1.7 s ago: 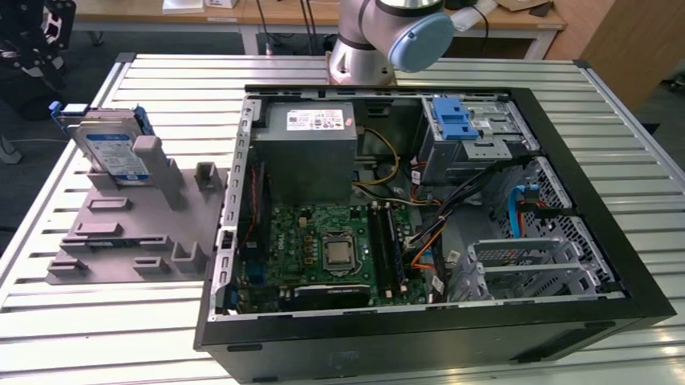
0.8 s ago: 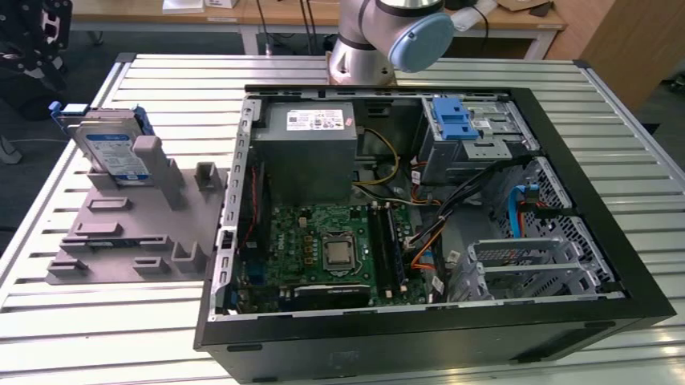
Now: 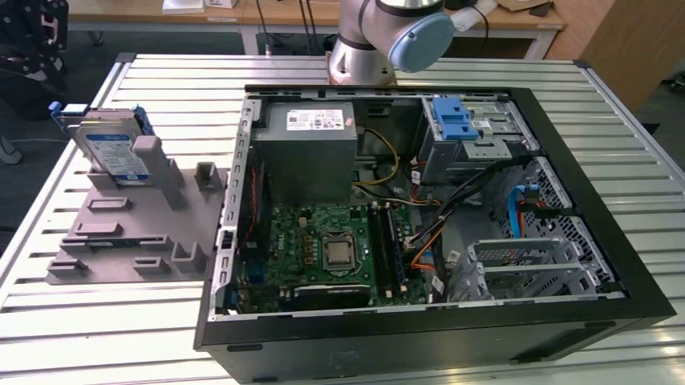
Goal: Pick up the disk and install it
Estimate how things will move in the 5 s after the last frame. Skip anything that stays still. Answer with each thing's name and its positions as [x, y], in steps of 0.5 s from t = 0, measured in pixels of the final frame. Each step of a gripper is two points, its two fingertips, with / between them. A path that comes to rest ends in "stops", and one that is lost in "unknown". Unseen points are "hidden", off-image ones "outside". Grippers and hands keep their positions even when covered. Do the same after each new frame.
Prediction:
gripper: [62, 91]/[62, 91] [62, 92]/[62, 92] [62, 93]/[62, 93] [63, 93]/[61, 95] [68, 90]/[58, 101] [71, 93]/[59, 106] [75, 95]/[60, 111] [76, 96]/[62, 111] [80, 96]/[66, 111] stops

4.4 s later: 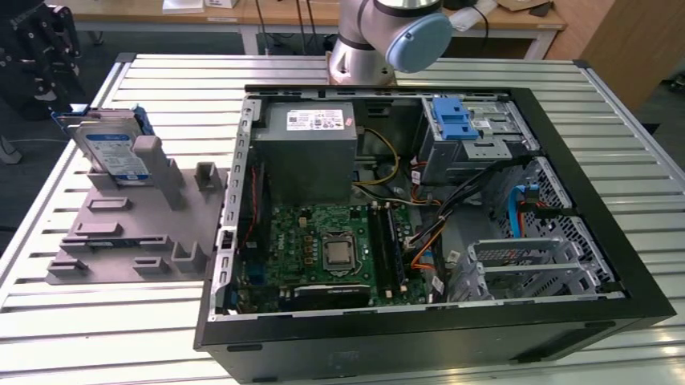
gripper: [81, 96]/[67, 111] [80, 96]/[67, 112] [80, 98]/[68, 114] [81, 101]/[69, 116] [82, 102]/[70, 117] [82, 102]/[70, 118] [82, 103]/[70, 118] [82, 104]/[70, 119] [83, 104]/[71, 119] [84, 106]/[72, 122] [86, 110]/[75, 125]

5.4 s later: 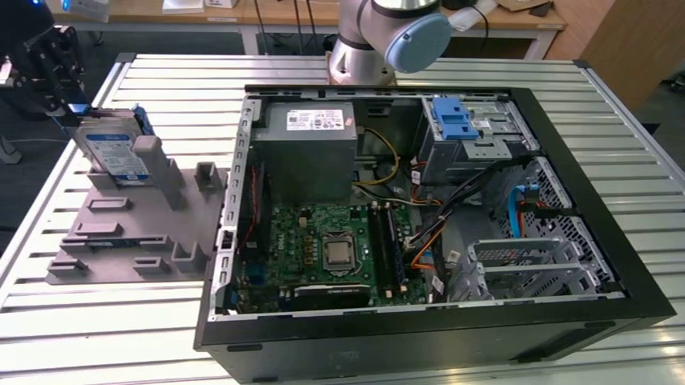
gripper: [86, 110]/[75, 126] [86, 111]/[75, 127] [88, 114]/[77, 130] [89, 117]/[78, 133] [90, 119]/[79, 135] stops

